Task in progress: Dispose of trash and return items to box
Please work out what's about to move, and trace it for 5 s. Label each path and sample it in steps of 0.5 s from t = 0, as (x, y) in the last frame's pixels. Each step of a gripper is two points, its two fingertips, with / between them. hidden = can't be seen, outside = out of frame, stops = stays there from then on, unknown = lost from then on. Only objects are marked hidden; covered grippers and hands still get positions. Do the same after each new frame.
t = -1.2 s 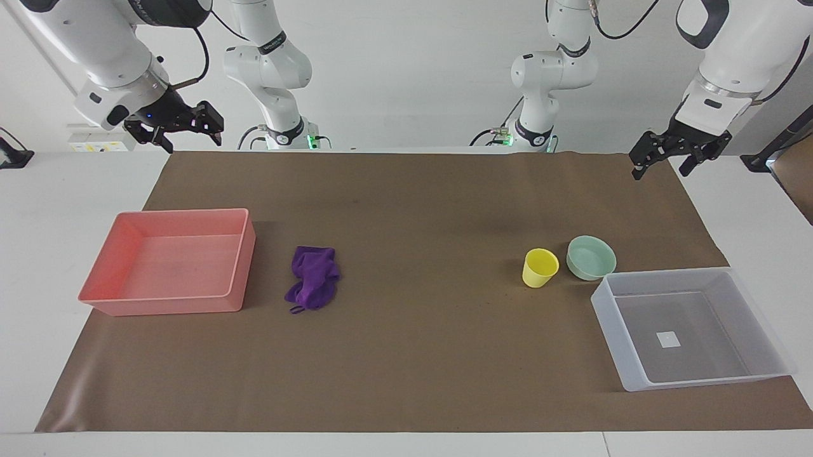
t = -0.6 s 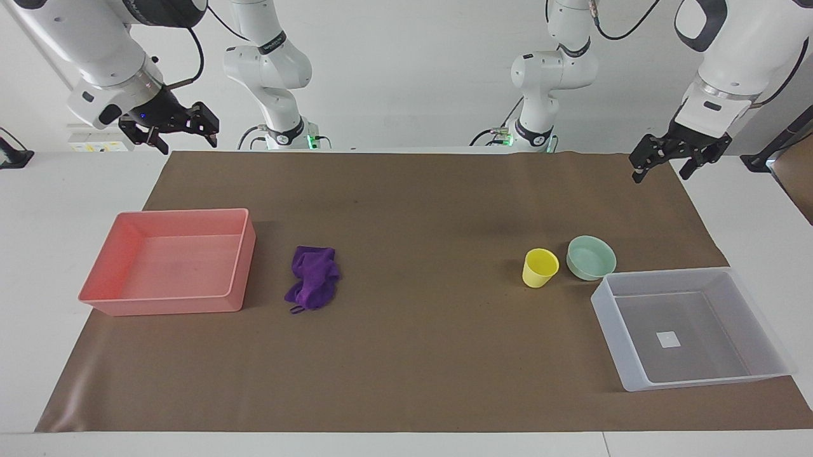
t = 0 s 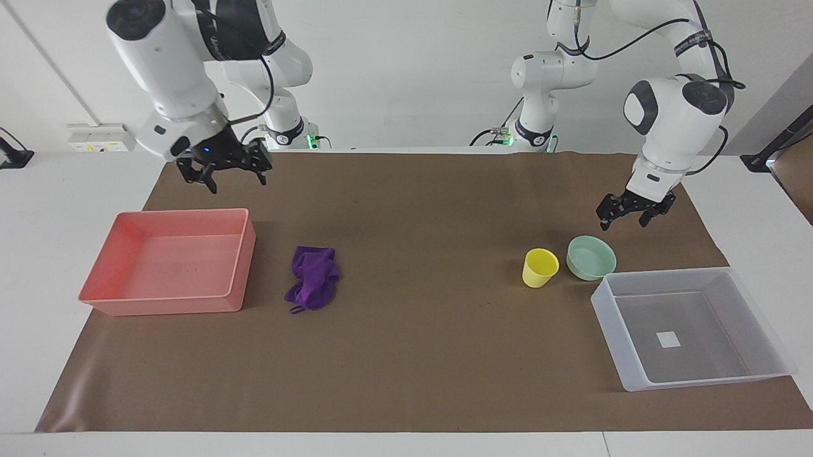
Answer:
purple cloth: (314, 278) (314, 279) (314, 281) (310, 276) (272, 244) (192, 218) (182, 240) (196, 258) (201, 264) stops
mint green bowl: (591, 258) (590, 258) (590, 257) (608, 224) (647, 273) (651, 328) stops
yellow cup: (540, 268) (540, 268) (540, 268) (540, 268) (540, 268) (540, 268) (540, 268) (540, 268) (540, 268) (541, 267) (569, 270)
robot's left gripper: (606, 228)/(642, 225) (594, 246)/(626, 243) (597, 254)/(607, 253) (628, 211)/(630, 211) (669, 280)/(670, 280) (666, 322)/(667, 321) (672, 317)/(693, 308) (589, 240)/(624, 235) (547, 251)/(577, 245) (554, 260)/(563, 257) (559, 259)/(560, 259)
robot's right gripper: (218, 191)/(264, 184) (285, 266)/(324, 259) (295, 282)/(328, 275) (307, 275)/(313, 274) (272, 230)/(276, 229) (178, 207)/(182, 207) (170, 235)/(174, 235) (186, 259)/(196, 259) (161, 248)/(198, 246) (183, 240)/(225, 236) (192, 199)/(237, 198)

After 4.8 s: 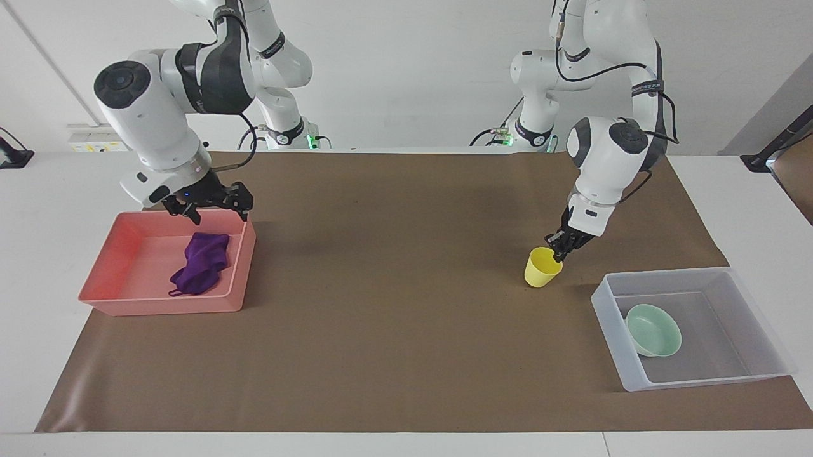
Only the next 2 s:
yellow cup: (542, 267) (614, 276) (654, 310) (658, 332) (656, 334)
robot's left gripper: (558, 261)/(559, 260) (610, 254)/(610, 254) (689, 294)/(690, 294) (668, 322)/(675, 315) (654, 277)/(684, 263)
robot's right gripper: (199, 220)/(242, 218) (189, 169)/(234, 168) (188, 152)/(233, 146) (189, 152)/(235, 145) (176, 155)/(222, 150)

